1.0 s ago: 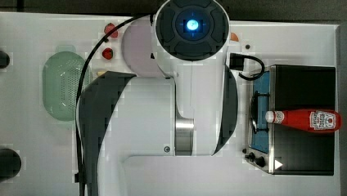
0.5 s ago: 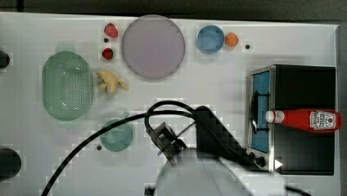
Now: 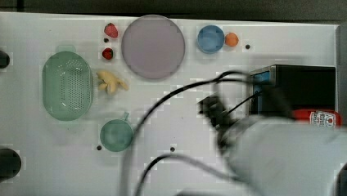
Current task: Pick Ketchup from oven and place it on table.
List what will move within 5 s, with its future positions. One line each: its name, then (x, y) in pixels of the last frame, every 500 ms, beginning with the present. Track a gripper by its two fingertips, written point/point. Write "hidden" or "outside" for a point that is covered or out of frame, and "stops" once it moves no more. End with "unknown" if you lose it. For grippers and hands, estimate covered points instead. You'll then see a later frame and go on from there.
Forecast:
red ketchup bottle: (305, 120) (305, 120) (305, 120) (305, 119) (300, 111) (292, 98) hidden hidden hidden (173, 115) (173, 115)
gripper: (238, 148)/(217, 110) (300, 134)/(295, 101) (324, 135)/(323, 104) (322, 125)/(322, 97) (314, 129)/(316, 105) (312, 123)/(312, 102) (251, 93)/(243, 70) (167, 89)/(152, 73) (185, 109)/(174, 94) (197, 109)/(188, 95) (193, 128)/(181, 110)

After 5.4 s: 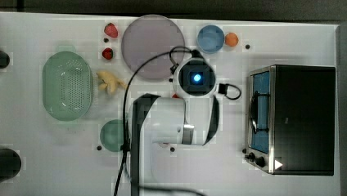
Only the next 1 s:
gripper: (195, 97)/(180, 75) (196, 82)/(176, 54) (201, 94)/(179, 65)

